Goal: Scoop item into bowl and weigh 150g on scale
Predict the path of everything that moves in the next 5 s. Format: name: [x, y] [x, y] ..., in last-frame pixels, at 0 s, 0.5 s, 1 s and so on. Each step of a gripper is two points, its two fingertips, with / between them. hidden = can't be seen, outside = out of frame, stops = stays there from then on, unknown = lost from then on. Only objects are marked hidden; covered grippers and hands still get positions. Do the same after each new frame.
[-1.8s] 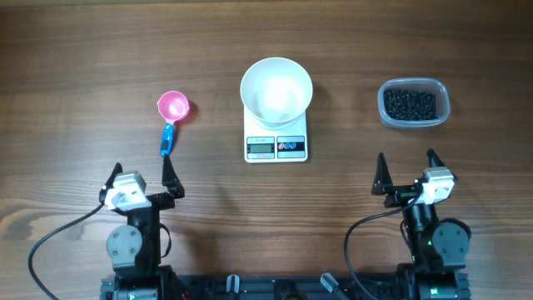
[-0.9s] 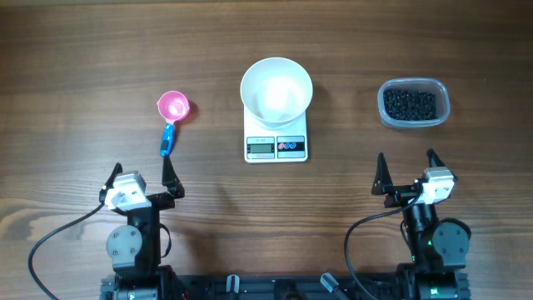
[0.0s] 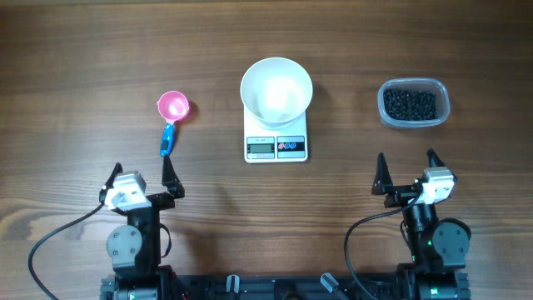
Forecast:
robot's left gripper: [119, 166]/[164, 157] [119, 166]/[164, 157] [119, 166]/[164, 157] [119, 166]/[164, 157] [118, 165]/[163, 155] [102, 153]/[158, 149] [111, 101]/[167, 99] [168, 110]/[172, 109] [147, 122]/[166, 117] [150, 128]/[174, 122] [165, 129]/[184, 125]

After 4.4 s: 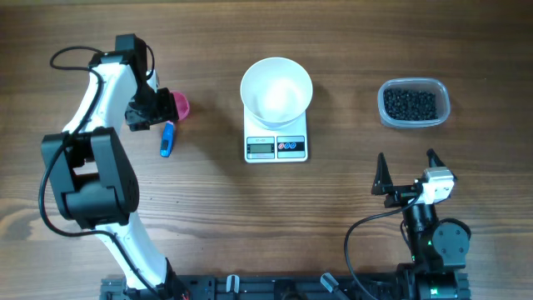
robot's left gripper: [148, 126]/[172, 120] [164, 131]/[185, 127] [164, 129]/[185, 124] [162, 129]/[188, 122] [157, 129]/[192, 118] [157, 129]/[192, 119] [164, 125]/[185, 118] [172, 120]/[177, 118] stops

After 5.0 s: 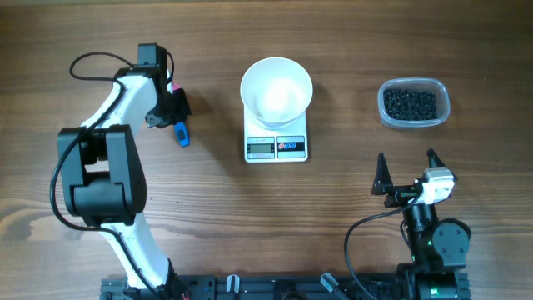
pink scoop with blue handle: [172, 109] [172, 109] [171, 109] [171, 109] [171, 109] [178, 108] [179, 107] [171, 81] [186, 98] [203, 122] [203, 122]
robot's left gripper: [171, 119]/[178, 117] [171, 119]/[178, 117] [170, 119]/[178, 117] [170, 119]/[179, 117] [169, 119]/[180, 116] [175, 117]/[184, 115] [175, 116]/[181, 115] [169, 92]/[173, 90] [185, 94]/[189, 92] [175, 97]/[186, 91] [161, 104]/[194, 87]

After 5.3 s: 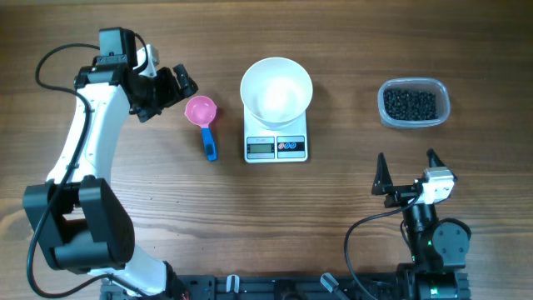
pink scoop with blue handle: [203, 122] [203, 122] [203, 122] [203, 122] [203, 122] [203, 122] [205, 121] [201, 113] [191, 97] [179, 70] [194, 55]
robot's left gripper: [161, 104]/[194, 87] [161, 104]/[194, 87] [161, 104]/[194, 87] [178, 133]/[204, 124] [196, 143]/[216, 139] [197, 135]/[213, 131] [201, 130]/[208, 128] [201, 128]/[207, 127] [194, 109]/[198, 106] [189, 74]/[191, 70] [210, 67]/[210, 62]
robot's right gripper: [381, 155]/[427, 151] [381, 155]/[427, 151] [381, 155]/[427, 151] [381, 155]/[427, 151] [381, 155]/[427, 151] [381, 155]/[427, 151] [381, 155]/[427, 151] [381, 155]/[427, 151] [381, 154]/[427, 150] [395, 133]/[444, 123] [347, 77]/[367, 73]

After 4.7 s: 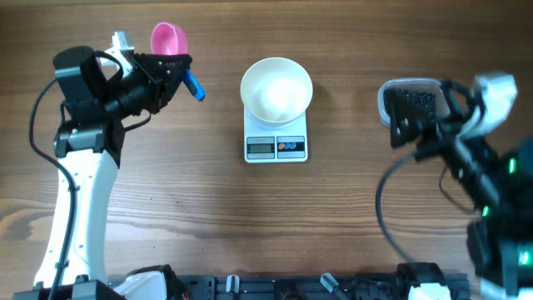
pink scoop with blue handle: [173, 52] [208, 58] [227, 32] [236, 18] [240, 18] [339, 32] [441, 57] [432, 81] [428, 92] [429, 96] [431, 97]
robot's left gripper: [188, 64]/[190, 60] [228, 59]/[228, 58] [248, 36]/[248, 36] [259, 22]/[259, 22] [258, 23]/[260, 20] [244, 53]/[275, 58] [224, 84]/[260, 83] [208, 89]/[247, 85] stops
robot's right gripper: [392, 93]/[442, 82] [301, 91]/[317, 85] [251, 77]/[262, 88] [249, 52]/[251, 62] [251, 51]/[252, 52] [327, 60]/[328, 60] [441, 83]/[443, 84] [426, 109]/[429, 109] [421, 108]/[423, 108] [426, 81]/[428, 81] [433, 86]/[434, 86]

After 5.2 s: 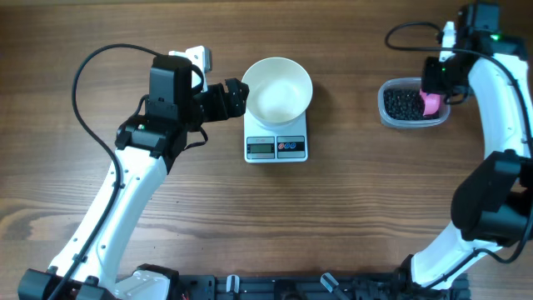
robot's left gripper: [209, 91]/[246, 87] [208, 109]/[246, 103] [213, 109]/[251, 105] [214, 115]/[252, 110] [216, 115]/[253, 111] [220, 115]/[249, 112] [272, 160]/[294, 168] [290, 157]/[313, 182] [287, 154]/[308, 184] [283, 146]/[305, 177] [283, 145]/[304, 176]
robot's right gripper: [433, 87]/[434, 87] [417, 91]/[418, 91] [426, 92]/[427, 92] [427, 100]/[436, 106] [414, 92]/[442, 109] [429, 74]/[462, 90] stops

